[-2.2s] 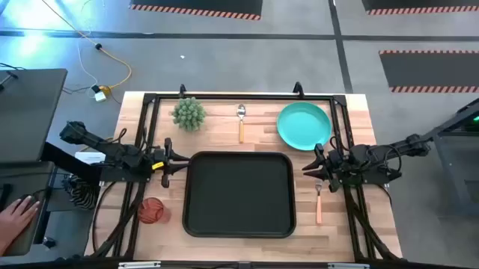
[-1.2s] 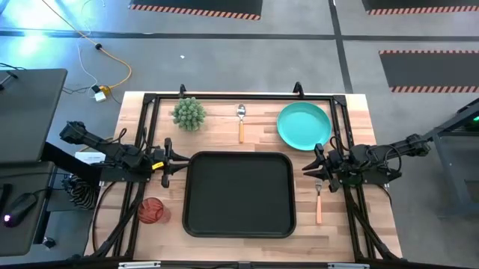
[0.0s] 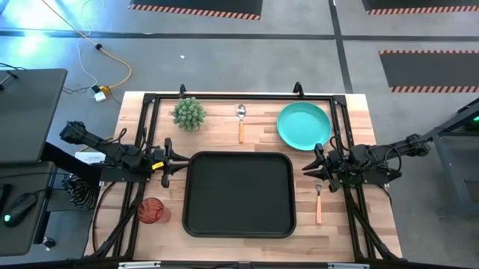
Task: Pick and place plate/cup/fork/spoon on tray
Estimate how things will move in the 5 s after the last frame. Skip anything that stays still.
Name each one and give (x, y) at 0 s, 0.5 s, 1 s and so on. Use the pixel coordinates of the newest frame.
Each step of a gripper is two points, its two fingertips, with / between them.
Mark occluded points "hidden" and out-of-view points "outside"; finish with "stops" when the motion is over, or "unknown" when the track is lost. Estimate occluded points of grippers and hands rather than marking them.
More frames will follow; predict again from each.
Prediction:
robot's left gripper: (190, 161)/(190, 164) (190, 161)/(190, 164) (190, 161)/(190, 164) (190, 161)/(190, 164) (190, 161)/(190, 164) (190, 161)/(190, 164) (188, 151)/(188, 154) (182, 138)/(182, 140) (180, 136)/(181, 139) stops
robot's right gripper: (303, 174)/(302, 170) (303, 174)/(302, 170) (303, 174)/(302, 170) (303, 174)/(302, 170) (303, 174)/(302, 170) (303, 159)/(303, 157) (317, 141)/(315, 139) (327, 133)/(325, 131) (332, 119)/(332, 117) (331, 109)/(333, 107) (325, 117)/(329, 113)

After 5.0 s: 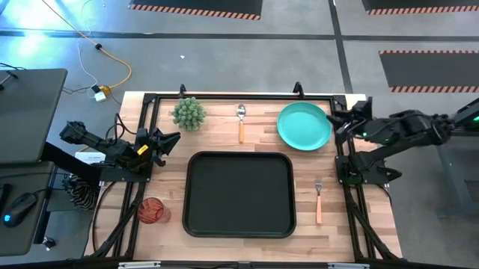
teal plate: (304, 126) (304, 126) (304, 126) (304, 126) (304, 126) (304, 126) (304, 126) (306, 126) (298, 121) (284, 114) (263, 122)
robot's right gripper: (325, 117)/(329, 113) (312, 132)/(318, 128) (292, 134)/(297, 130) (287, 138)/(292, 134) (284, 145)/(288, 140) (283, 146)/(287, 142) (285, 143)/(286, 143) (288, 144)/(288, 144) (280, 136)/(280, 136) (267, 131)/(267, 131) (254, 149)/(254, 149)

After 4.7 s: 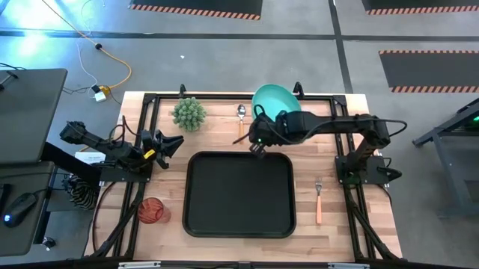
teal plate: (277, 112) (254, 129) (239, 157) (237, 174) (236, 186) (237, 188) (238, 191) stops
robot's left gripper: (183, 138)/(183, 140) (185, 141)/(185, 143) (185, 141)/(185, 142) (185, 141)/(185, 142) (185, 141)/(185, 142) (185, 141)/(185, 142) (185, 141)/(185, 143) (185, 141)/(185, 143) (181, 139)/(181, 141) (171, 135)/(171, 138) (171, 147)/(171, 151)
robot's right gripper: (262, 134)/(262, 134) (252, 158)/(252, 158) (250, 186)/(250, 186) (249, 205)/(249, 205) (250, 211)/(250, 211) (249, 219)/(249, 219) (249, 222)/(249, 221) (250, 224)/(249, 220) (240, 210)/(240, 206) (231, 181)/(231, 177) (235, 165)/(237, 161)

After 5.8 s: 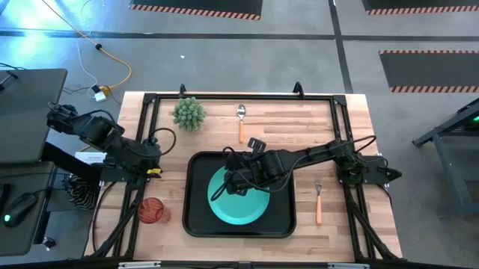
red translucent cup: (153, 211) (153, 211) (153, 211) (153, 211) (153, 211) (153, 211) (153, 211) (156, 209) (165, 201) (181, 183) (190, 171)
robot's left gripper: (162, 173)/(160, 177) (157, 185)/(156, 188) (154, 195)/(152, 200) (156, 195)/(155, 199) (156, 195)/(155, 199) (159, 194)/(158, 199) (157, 194)/(156, 198) (156, 196)/(156, 196) (159, 191)/(159, 191) (175, 167)/(175, 167) (185, 153)/(185, 153)
robot's right gripper: (237, 163)/(239, 160) (238, 162)/(240, 159) (238, 162)/(240, 159) (238, 162)/(240, 159) (238, 162)/(240, 159) (239, 162)/(240, 159) (239, 162)/(240, 159) (239, 164)/(240, 161) (239, 164)/(240, 160) (237, 155)/(239, 151) (240, 143)/(242, 140)

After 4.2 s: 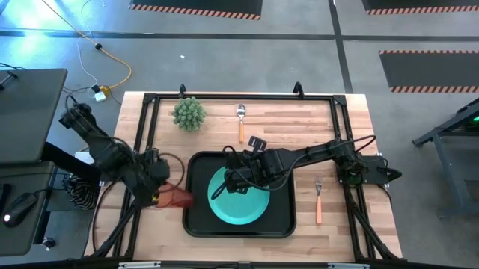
red translucent cup: (173, 196) (186, 174) (193, 168) (199, 164) stops
robot's left gripper: (167, 182)/(167, 182) (178, 161)/(178, 161) (188, 151)/(188, 151) (192, 152)/(192, 152) (194, 154)/(194, 155) (195, 153)/(195, 155) (196, 152)/(196, 157) (197, 143)/(198, 148) (194, 134)/(195, 140) (180, 126)/(182, 132) (176, 124)/(178, 130)
robot's right gripper: (238, 161)/(240, 158) (239, 149)/(241, 145) (240, 142)/(242, 139) (241, 141)/(243, 138) (241, 141)/(243, 138) (241, 141)/(244, 138) (241, 141)/(244, 138) (241, 141)/(244, 138) (251, 155)/(254, 152) (253, 169)/(255, 166) (271, 175)/(274, 173)

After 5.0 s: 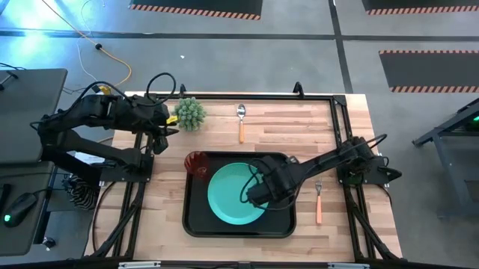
fork with peach handle: (319, 202) (319, 202) (319, 202) (319, 202) (319, 202) (319, 201) (318, 201) (314, 198) (301, 190) (286, 179) (282, 173)
robot's right gripper: (271, 175)/(274, 173) (295, 175)/(298, 174) (309, 182)/(315, 181) (312, 197)/(320, 196) (315, 201)/(323, 200) (315, 202)/(322, 202) (319, 203)/(320, 203) (312, 203)/(313, 203) (297, 193)/(297, 193) (282, 176)/(283, 176) (279, 182)/(280, 182)

